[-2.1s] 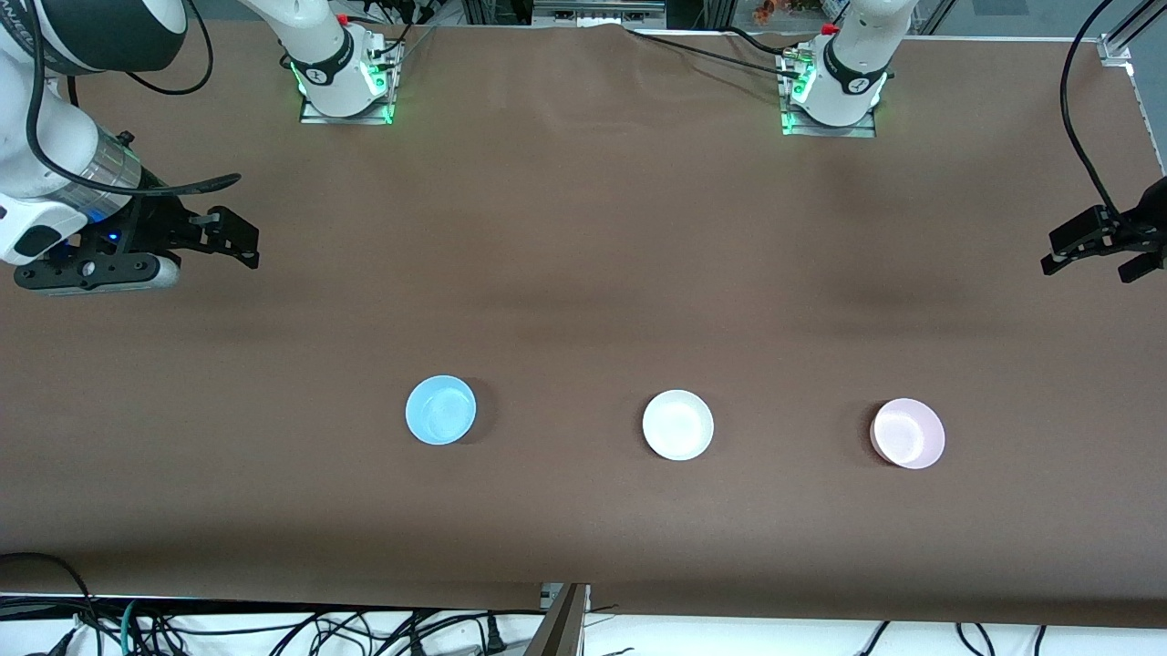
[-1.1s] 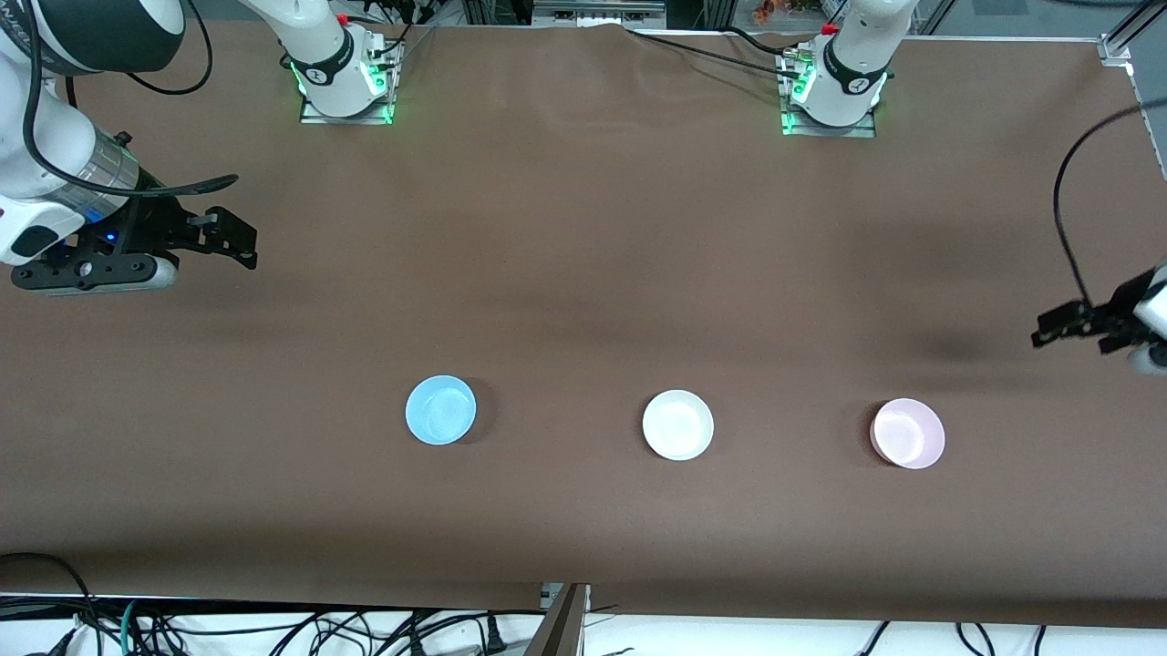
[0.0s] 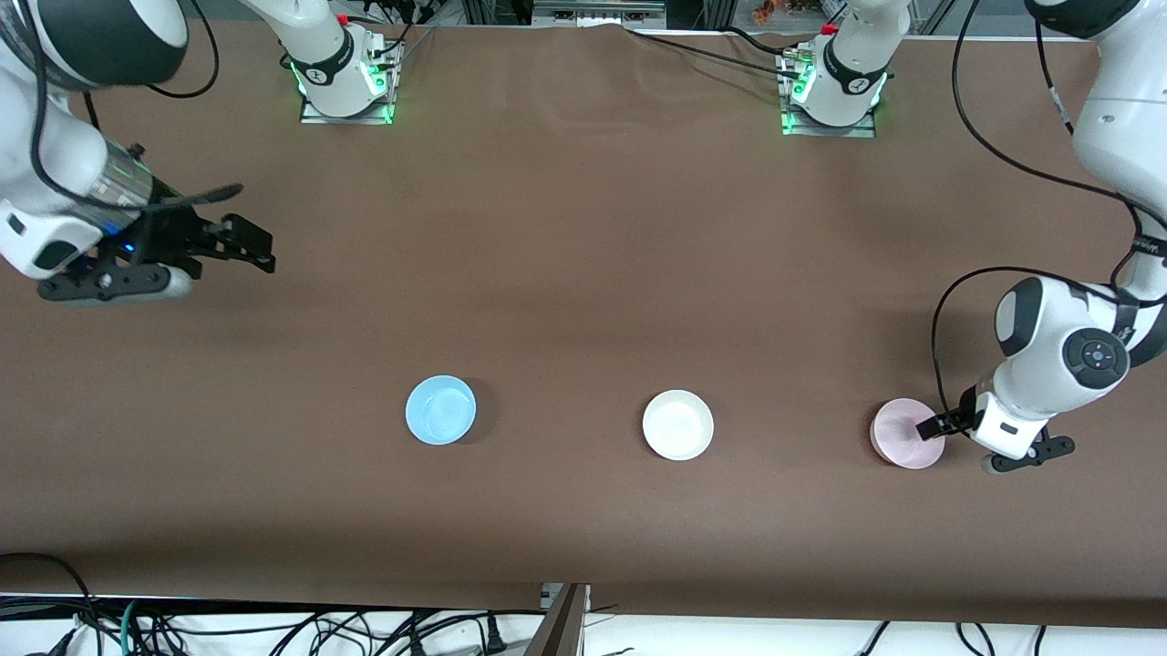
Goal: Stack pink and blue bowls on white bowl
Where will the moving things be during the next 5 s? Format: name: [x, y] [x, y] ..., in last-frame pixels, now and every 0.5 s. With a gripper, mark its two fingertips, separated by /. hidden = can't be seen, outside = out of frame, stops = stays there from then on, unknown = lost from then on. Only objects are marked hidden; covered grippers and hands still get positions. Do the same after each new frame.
pink bowl: [908, 434] [909, 434] [909, 434] [915, 437] [903, 443] [852, 447] [797, 448] [741, 450] [717, 446] [694, 426] [686, 420]
robot's left gripper: [926, 435]/[972, 421] [909, 443]/[956, 430] [925, 442]/[968, 431] [938, 439]/[946, 437] [937, 440]/[941, 439] [866, 440]/[870, 438] [799, 437]/[803, 435] [756, 434]/[759, 431] [738, 430]/[741, 428] [714, 409]/[718, 407] [710, 404]/[713, 402]
robot's right gripper: [205, 276]/[271, 270] [288, 338]/[348, 331] [351, 394]/[403, 386] [386, 412]/[435, 403] [384, 417]/[429, 408] [393, 416]/[425, 410] [406, 414]/[414, 413] [411, 412]/[411, 412] [419, 409]/[420, 409] [426, 406]/[427, 406] [428, 406]/[429, 406]

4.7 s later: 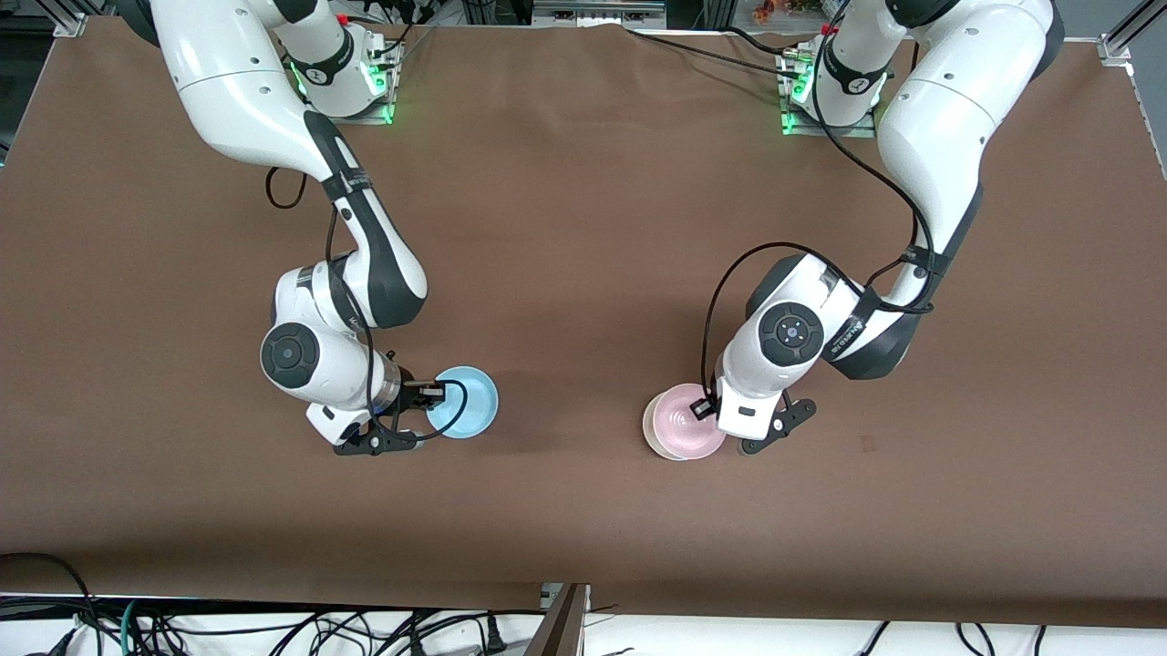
blue bowl: [461, 403] [461, 403] [461, 403] [461, 403] [461, 403] [461, 403] [466, 403] [480, 406] [495, 409] [529, 413] [596, 417]
robot's left gripper: [713, 406]/[717, 404] [709, 404]/[713, 401] [709, 410]/[712, 407] [704, 410]/[707, 408] [712, 422]/[718, 418] [712, 428]/[725, 418] [736, 437]/[748, 427] [734, 439]/[747, 429] [739, 433]/[753, 422] [742, 433]/[756, 422] [812, 429]/[829, 421]
robot's right gripper: [428, 406]/[429, 406] [428, 406]/[429, 406] [428, 406]/[429, 406] [427, 406]/[428, 406] [427, 406]/[428, 406] [427, 406]/[428, 406] [427, 406]/[428, 406] [427, 406]/[428, 406] [445, 407]/[446, 407] [498, 403]/[498, 403] [571, 405]/[572, 406]

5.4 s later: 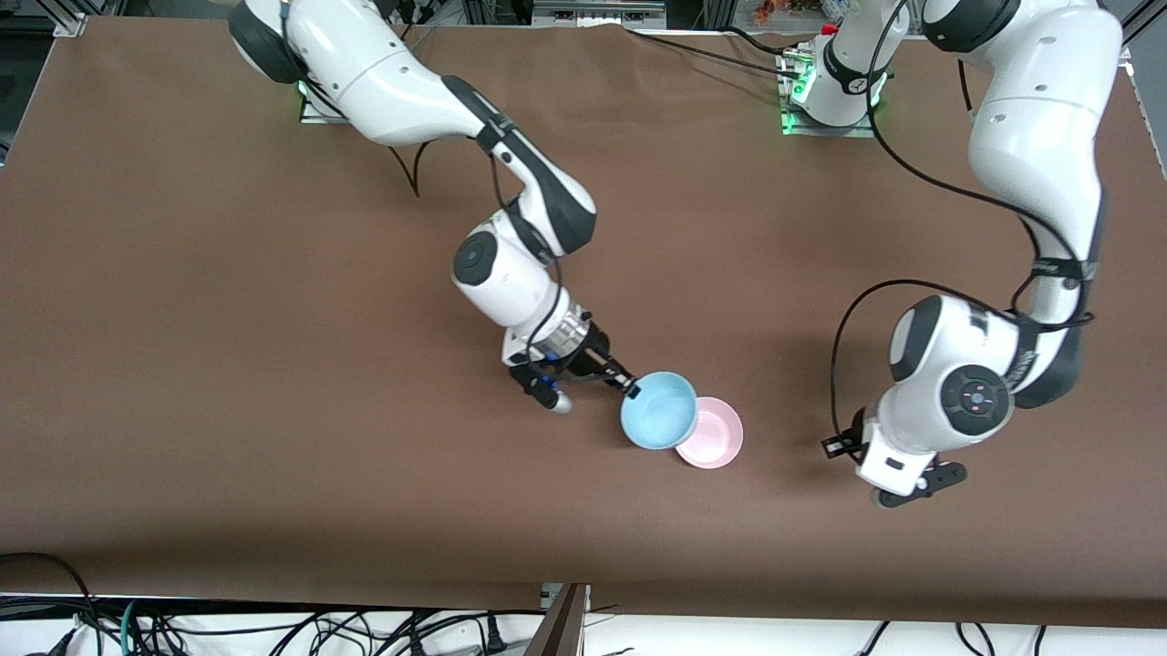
blue bowl: [658, 410] [674, 413] [691, 415] [691, 416] [689, 417] [692, 415] [696, 412] [697, 412] [702, 421] [708, 431] [709, 434]
robot's left gripper: [835, 446]/[852, 440] [810, 446]/[827, 440] [805, 448]/[820, 442] [776, 442]/[791, 435] [770, 440]/[785, 433] [767, 441]/[781, 433] [792, 449]/[807, 443] [839, 433]/[857, 427] [886, 416]/[917, 409] [907, 403]/[974, 390] [914, 399]/[982, 385]
robot's right gripper: [636, 393]/[637, 394] [672, 393]/[672, 394] [673, 398]/[673, 398] [669, 402]/[670, 402] [669, 401]/[669, 402] [674, 397]/[674, 397] [675, 397]/[675, 398] [675, 397]/[675, 398] [674, 397]/[675, 398] [671, 396]/[677, 400] [673, 398]/[682, 404]

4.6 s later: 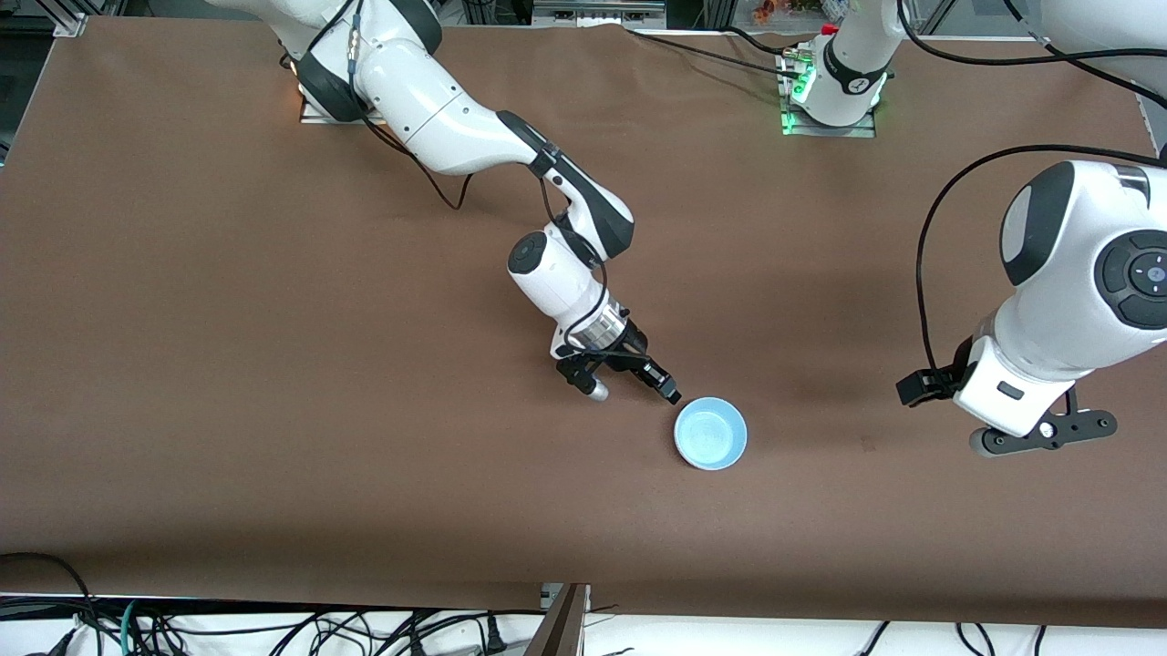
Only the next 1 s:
robot's right gripper: [671, 396]/[678, 400] [660, 398]/[677, 408] [521, 394]/[570, 408]

